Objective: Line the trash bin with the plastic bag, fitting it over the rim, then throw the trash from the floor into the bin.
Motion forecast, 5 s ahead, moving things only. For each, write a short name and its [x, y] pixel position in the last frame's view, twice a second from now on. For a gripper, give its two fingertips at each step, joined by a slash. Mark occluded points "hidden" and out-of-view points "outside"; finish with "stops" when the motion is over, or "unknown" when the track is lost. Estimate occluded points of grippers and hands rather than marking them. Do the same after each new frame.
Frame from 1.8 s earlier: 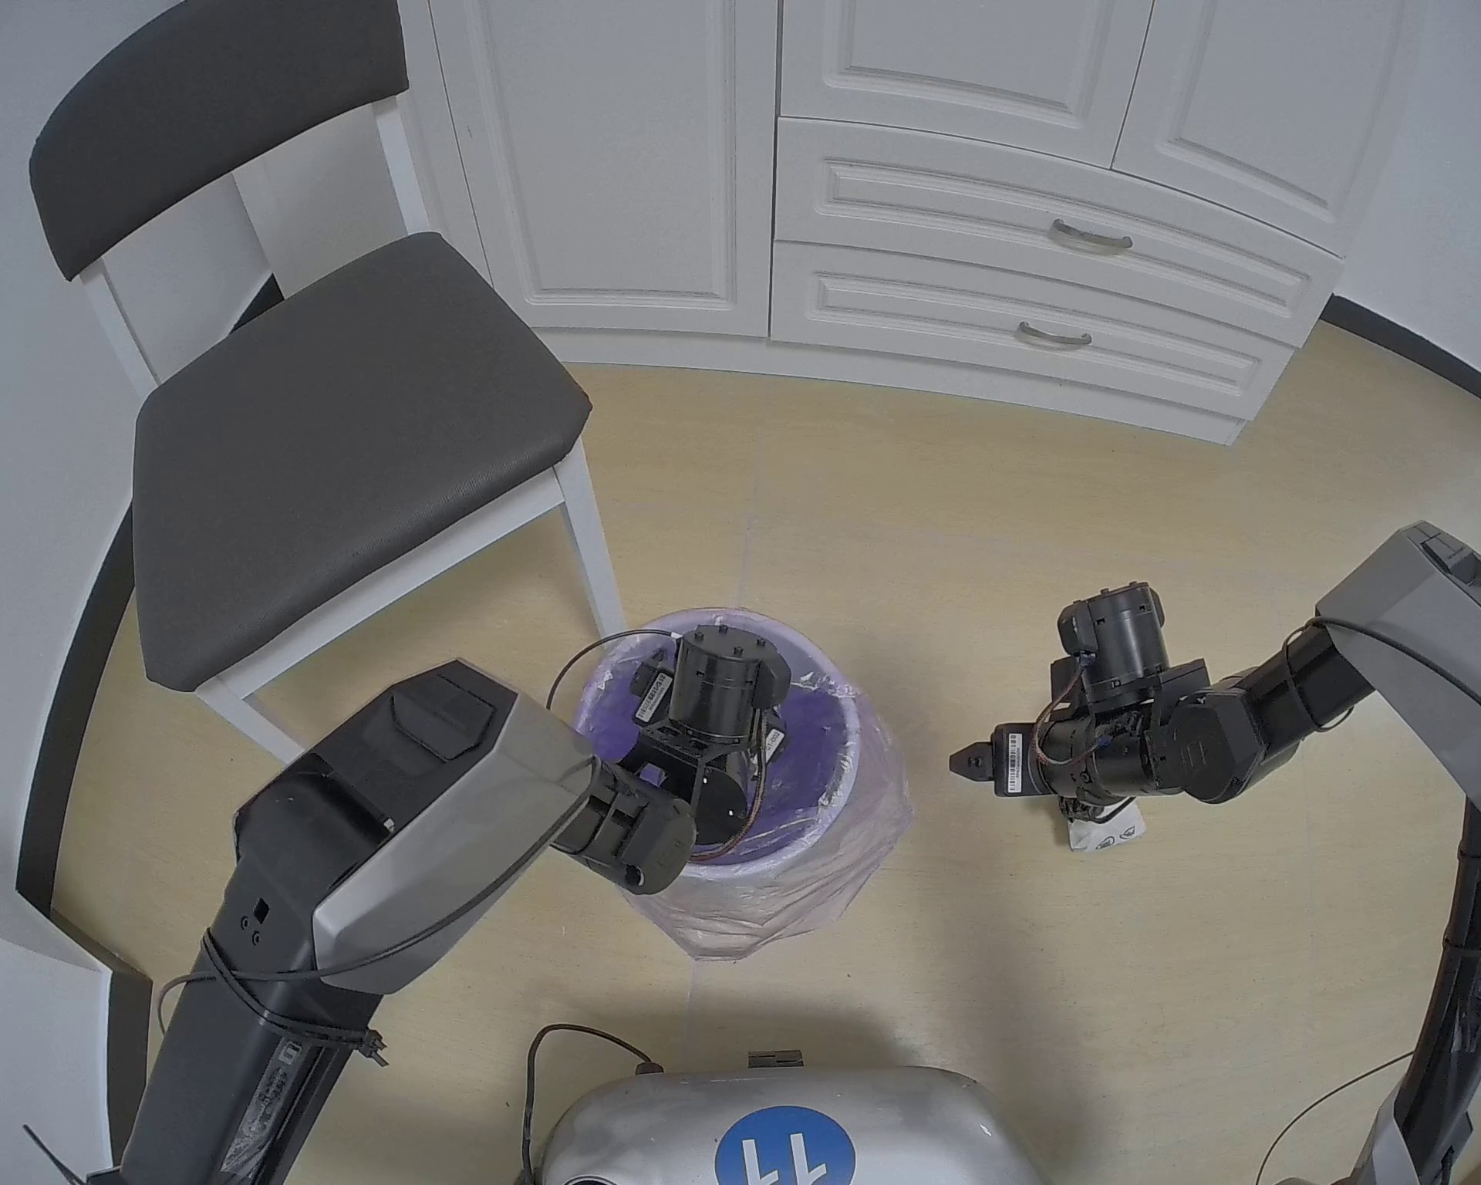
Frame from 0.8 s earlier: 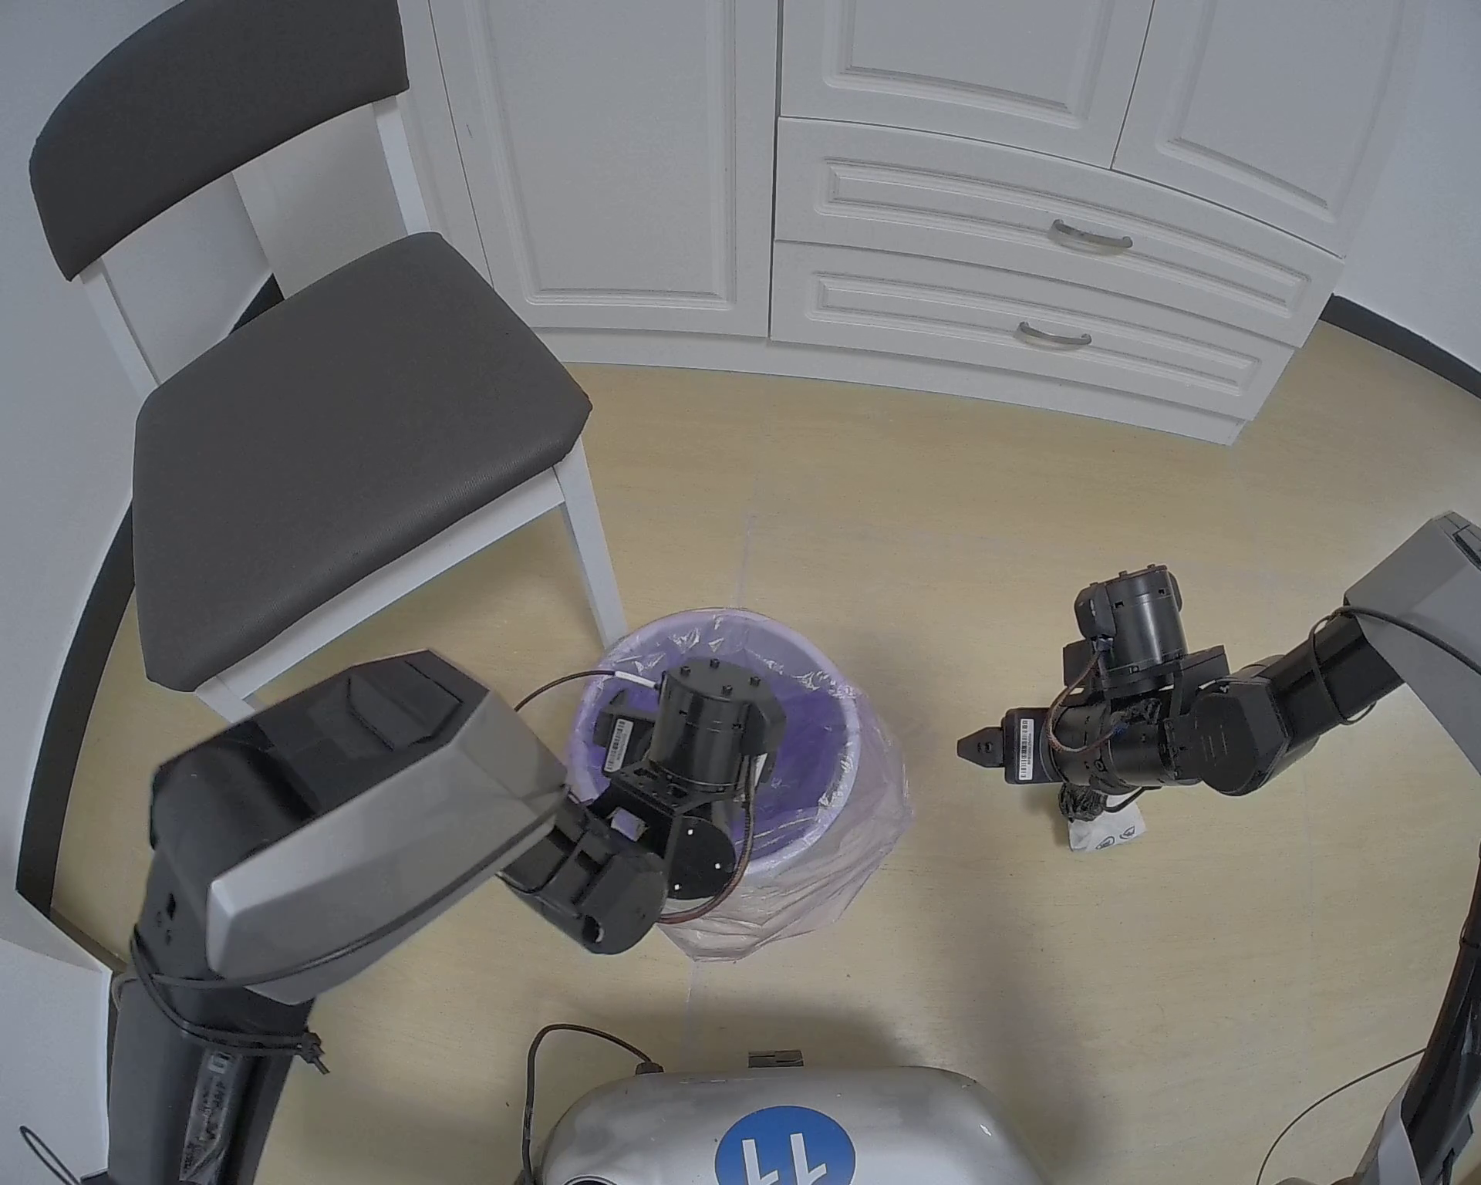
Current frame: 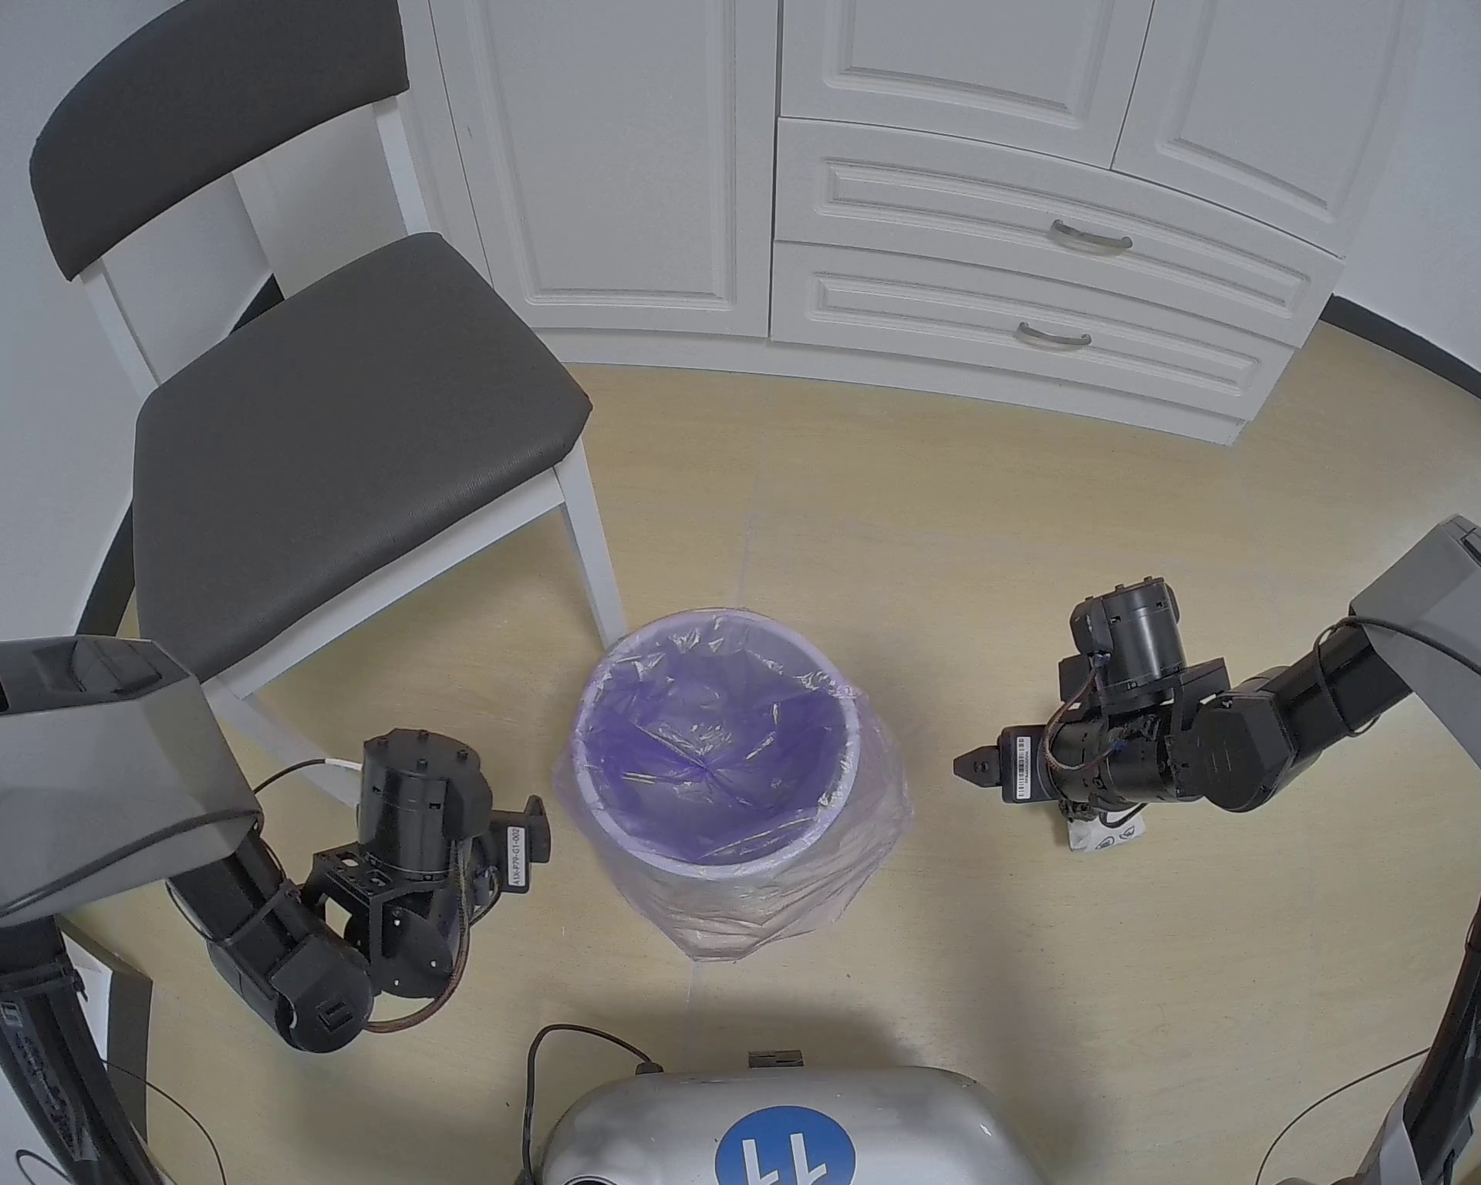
crumpled black and white trash: [1102, 780] [1102, 780] [1102, 780] [1102, 780] [1102, 780] [1102, 780] [1102, 780] [1102, 780] [1110, 766] [1125, 742] [1140, 718]
robot's left gripper: [404, 792]/[528, 803] [391, 822]/[506, 829] [431, 845]/[534, 854] [471, 784]/[568, 792] [498, 762]/[590, 775] [473, 772]/[569, 778] [410, 846]/[516, 861] [389, 858]/[512, 880] [367, 844]/[491, 857] [337, 816]/[462, 820] [329, 805]/[454, 806]
robot's right gripper: [964, 769]/[1065, 761] [963, 761]/[1066, 748] [968, 754]/[1071, 741] [977, 738]/[1079, 729] [1003, 714]/[1102, 709] [1011, 712]/[1109, 707] [1086, 713]/[1181, 694] [1123, 743]/[1202, 737] [1095, 769]/[1164, 784] [1079, 750]/[1146, 768] [1119, 752]/[1124, 753]

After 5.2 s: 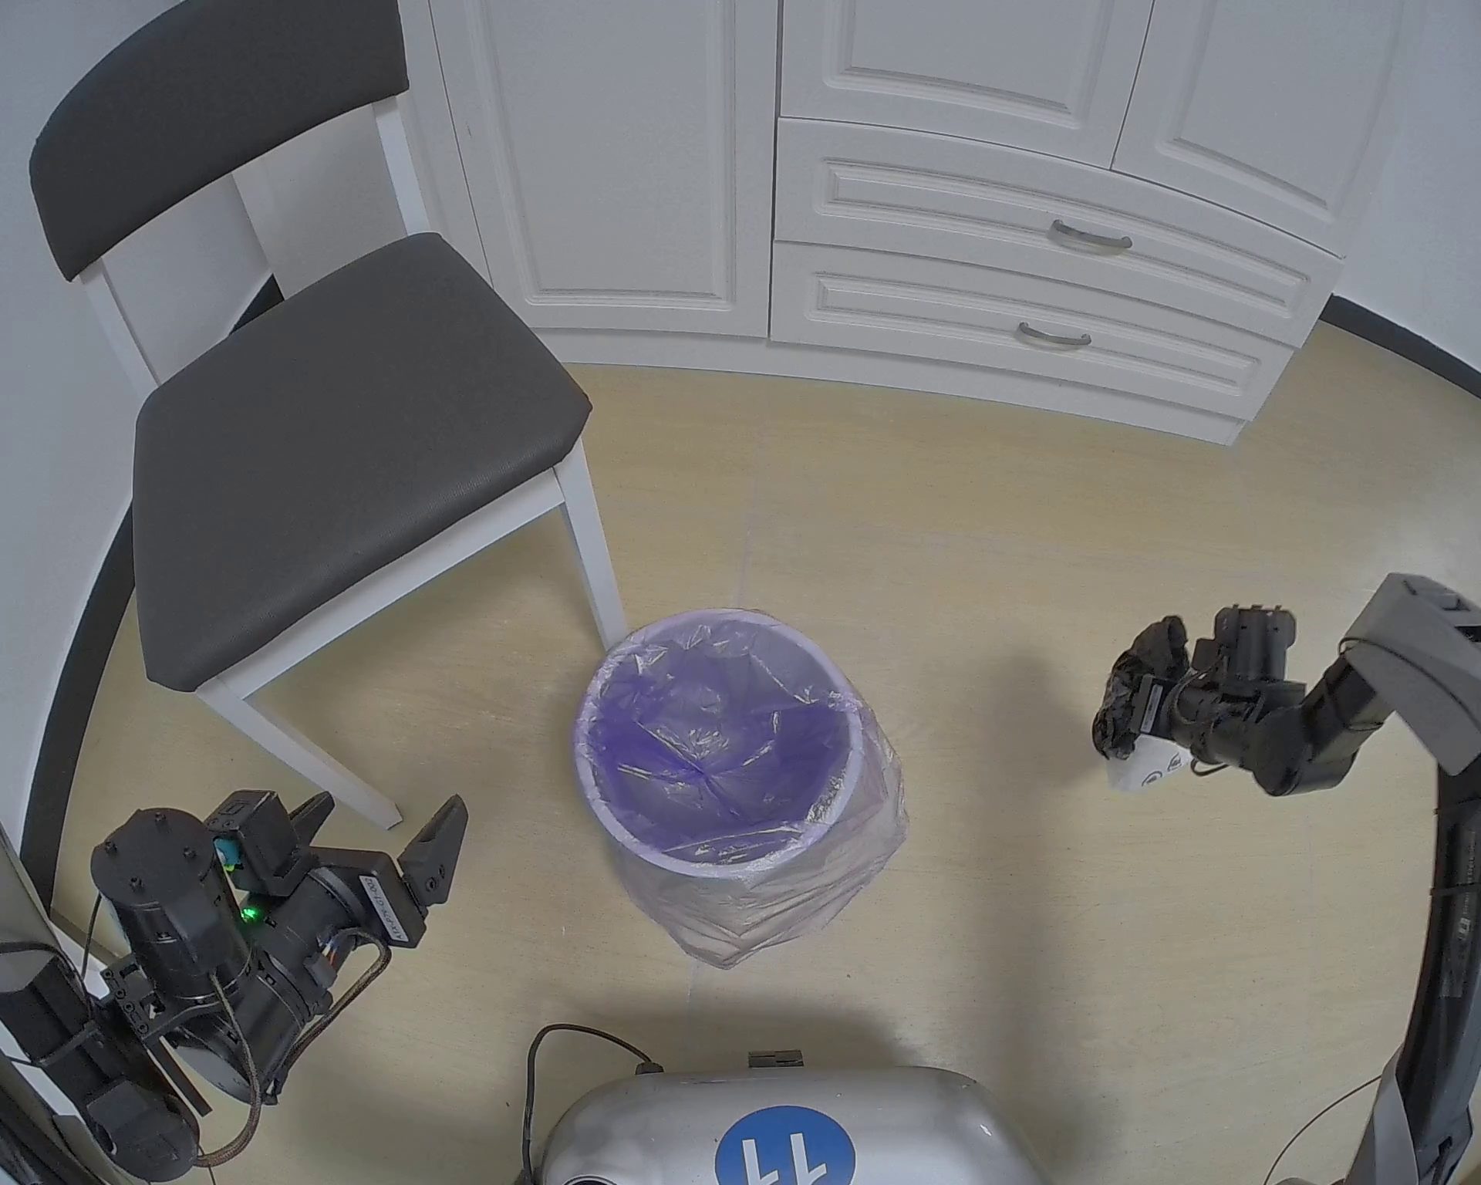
purple trash bin: [720, 748] [720, 748] [720, 748] [720, 748] [720, 748] [720, 748] [717, 748] [703, 754] [692, 754] stops
crumpled black and white trash: [1145, 708] [1044, 674] [943, 639] [796, 671] [720, 680] [750, 653] [722, 724] [716, 781] [705, 759] [679, 749] [675, 720]
robot's left gripper: [328, 803]/[453, 804] [317, 790]/[445, 793] [257, 705]/[397, 723] [197, 675]/[334, 694] [131, 658]/[263, 674] [117, 661]/[246, 675] [107, 657]/[234, 674] [98, 654]/[224, 671] [99, 656]/[226, 673] stops
robot's right gripper: [1140, 702]/[1145, 704] [1141, 603]/[1148, 604] [967, 637]/[977, 638] [762, 686]/[772, 689] [719, 655]/[726, 661] [749, 635]/[755, 641] [711, 720]/[718, 723] [714, 797]/[722, 798] [694, 743]/[701, 744] [668, 753]/[675, 754] [657, 702]/[665, 702]

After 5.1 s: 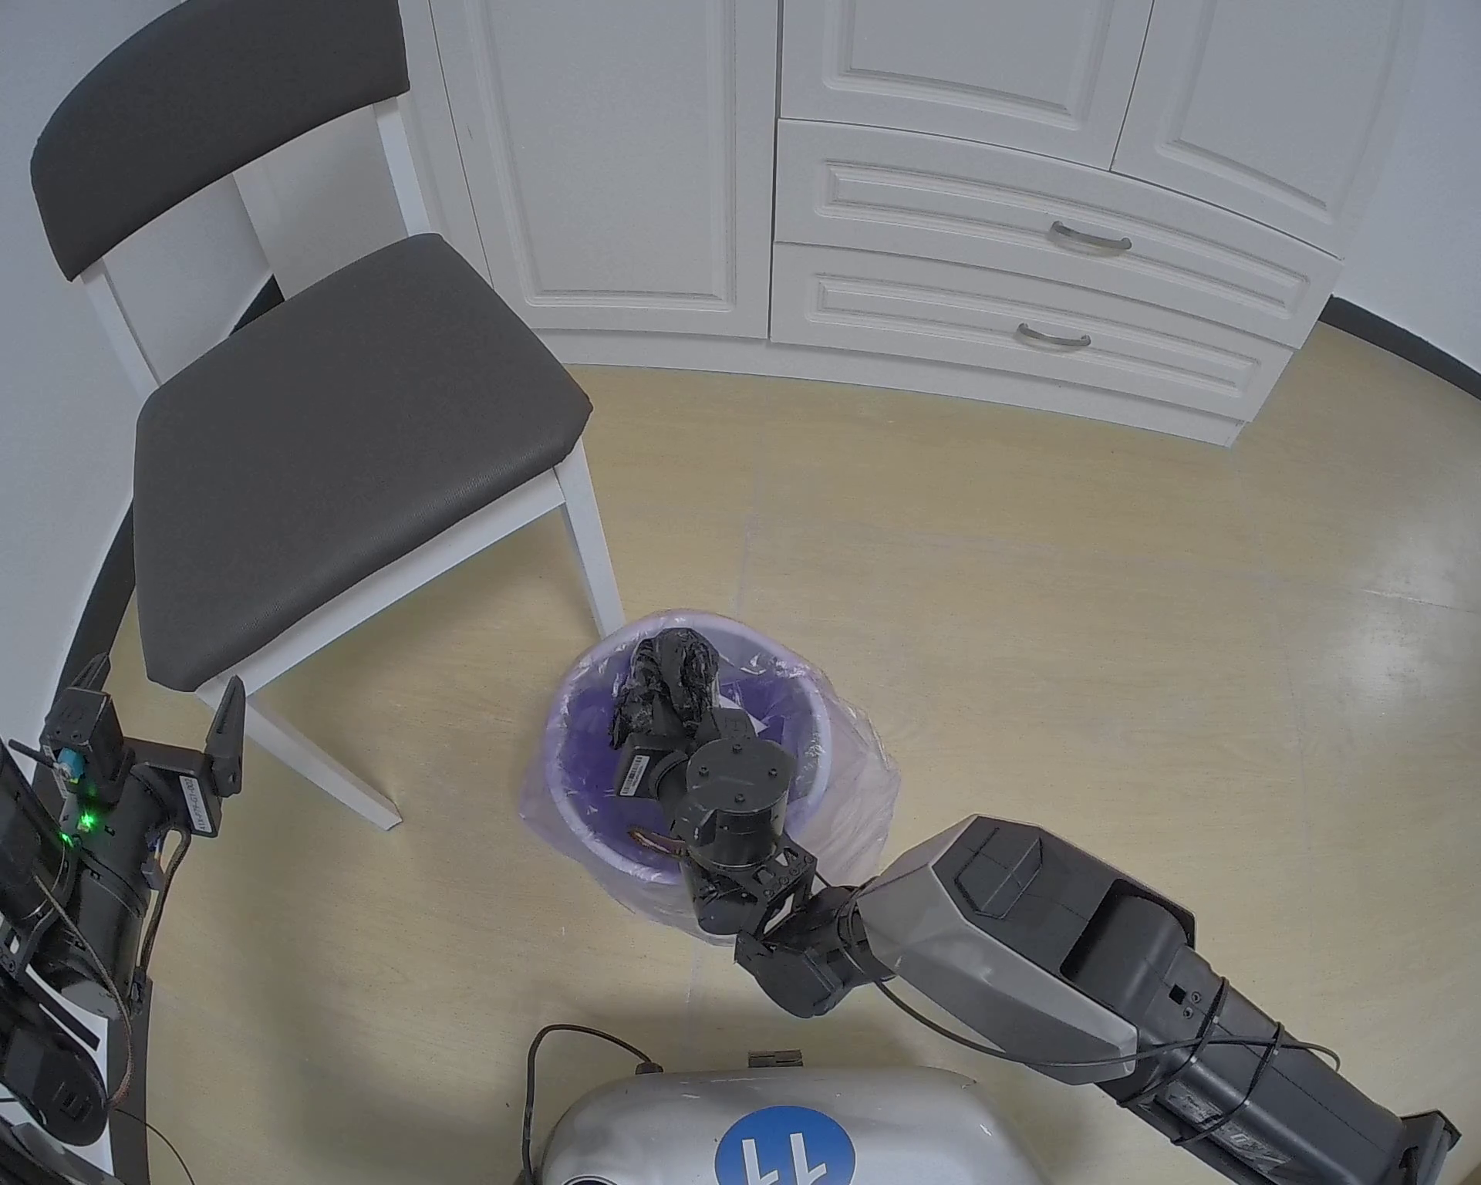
purple trash bin: [690, 752] [696, 750] [720, 743] stops
translucent purple plastic bag: [708, 775] [714, 773] [736, 766] [736, 766] [736, 766] [737, 767] [740, 770] [740, 766] stops
crumpled black and white trash: [676, 713] [708, 726] [741, 712] [722, 745] stops
robot's left gripper: [105, 667]/[231, 686] [103, 666]/[229, 684] [102, 665]/[228, 684] [104, 669]/[230, 688] [104, 669]/[230, 689] [104, 670]/[229, 690] [103, 671]/[229, 691] [103, 672]/[229, 691] [103, 672]/[229, 691] [107, 677]/[233, 699] [178, 723]/[309, 766]
robot's right gripper: [663, 697]/[672, 698] [719, 714]/[728, 714] [732, 701]/[740, 702] [712, 747]/[720, 748] [718, 711]/[726, 713] [711, 757]/[719, 758] [719, 759]/[727, 760] [716, 741]/[724, 742] [677, 729]/[785, 743] [681, 694]/[796, 708] [736, 675]/[861, 668]

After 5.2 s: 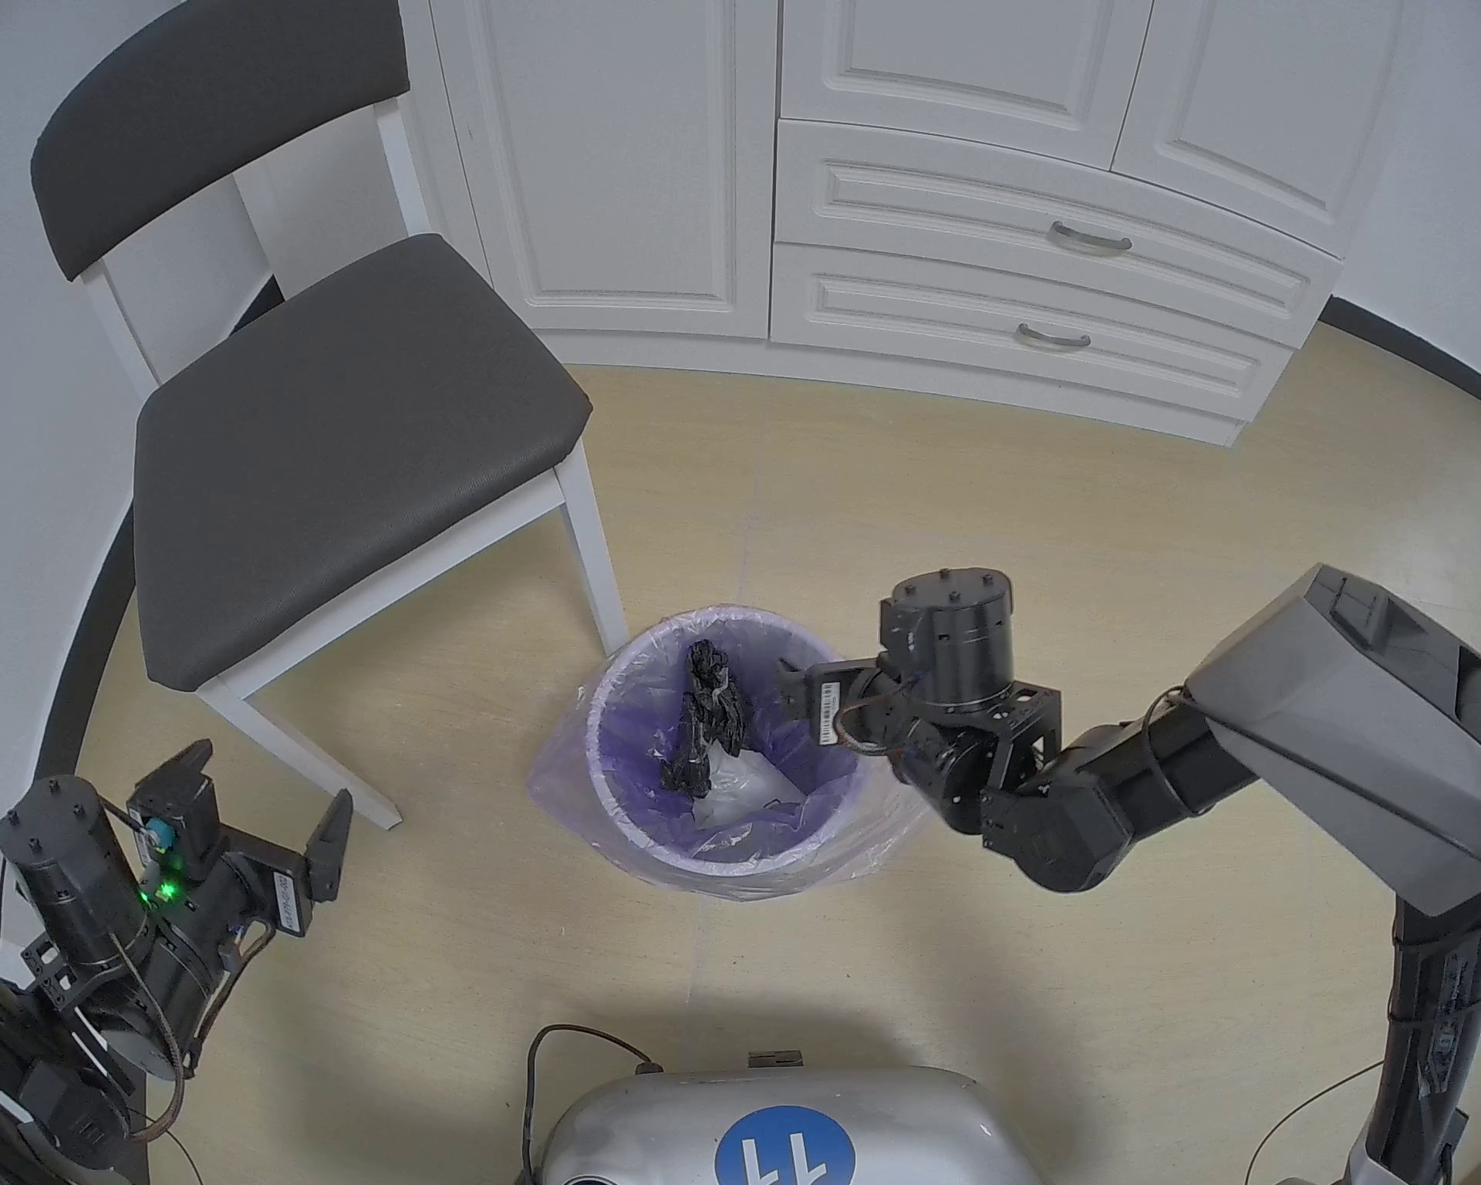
robot's left gripper: [208, 751]/[341, 797] [294, 805]/[421, 851] [344, 794]/[457, 834] [348, 810]/[458, 850] [311, 777]/[437, 816] [192, 662]/[321, 683] [70, 649]/[187, 658] outside outside outside/[3, 961] [5, 968]/[100, 994]
robot's right gripper: [791, 662]/[913, 649] [879, 655]/[985, 643] [891, 691]/[990, 679] [892, 700]/[988, 692] [1020, 629]/[1124, 628] [1238, 550]/[1340, 572] outside outside outside [1418, 974]/outside [1374, 1018]/[1451, 948]

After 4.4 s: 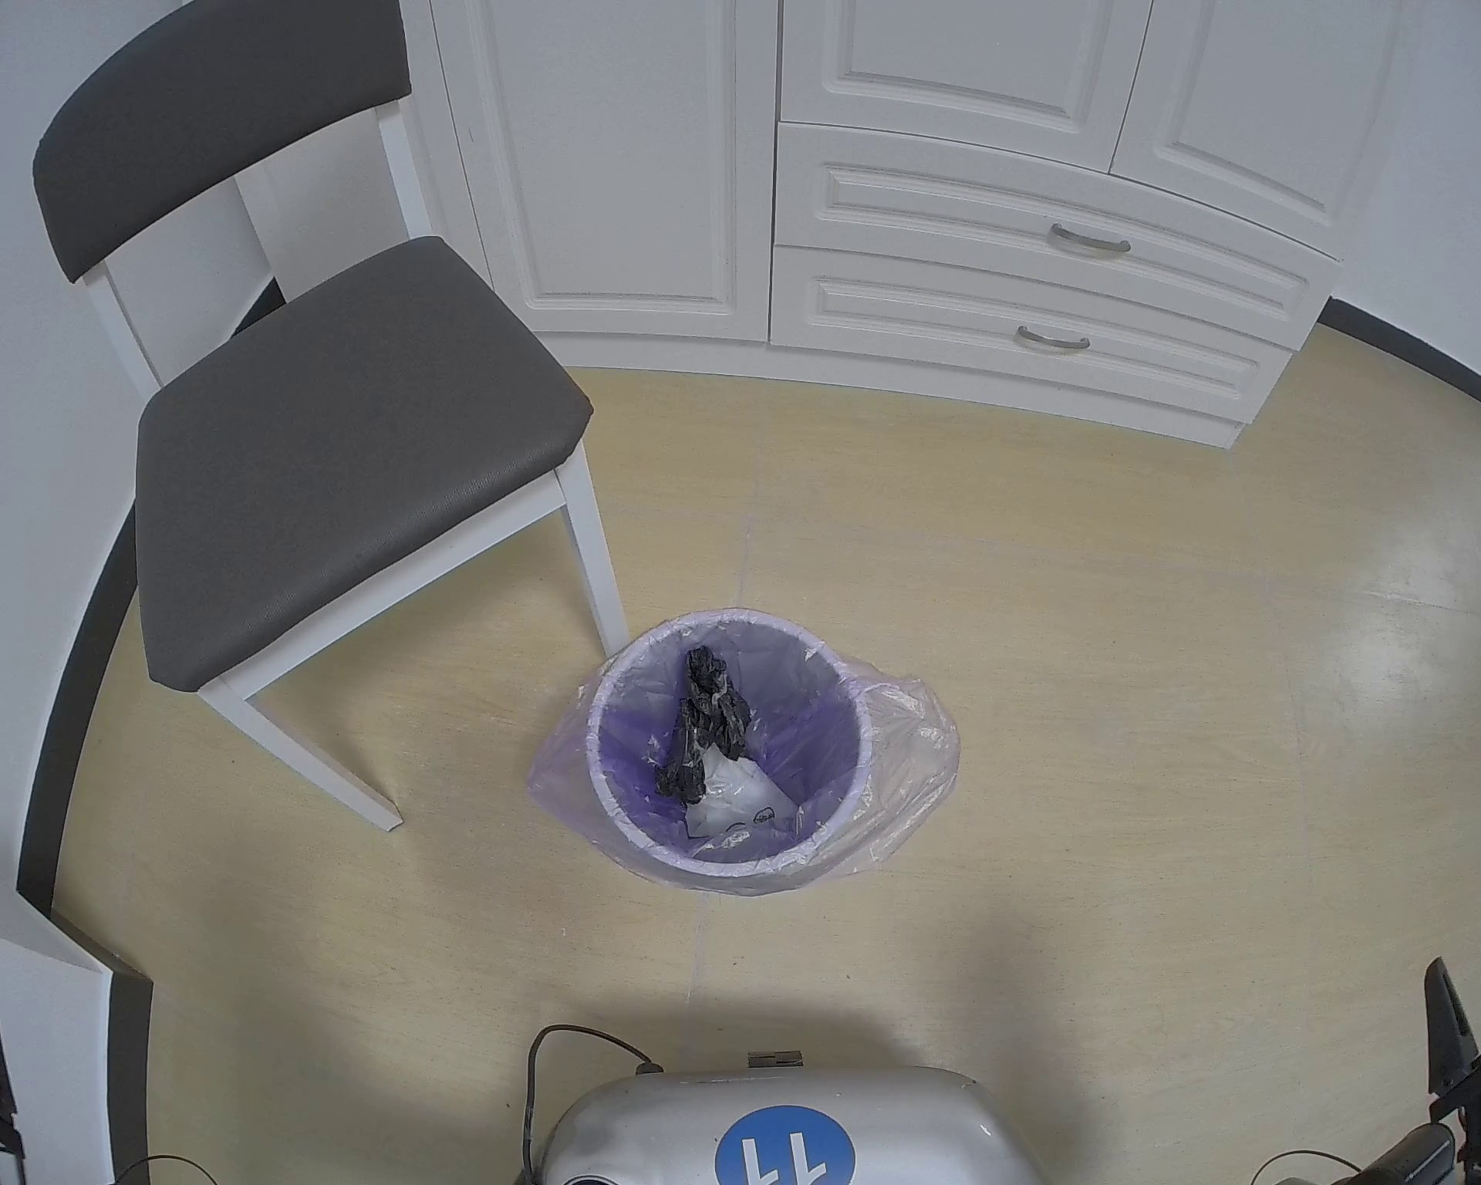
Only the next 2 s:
robot's left gripper: outside outside/[88, 986] [32, 976]/[133, 1017] [66, 996]/[172, 1049] [70, 998]/[176, 1052]
robot's right gripper: [1436, 964]/outside [1388, 1002]/[1461, 943] [1388, 1000]/[1464, 943] [1379, 1009]/[1460, 953] [1378, 1009]/[1459, 954]

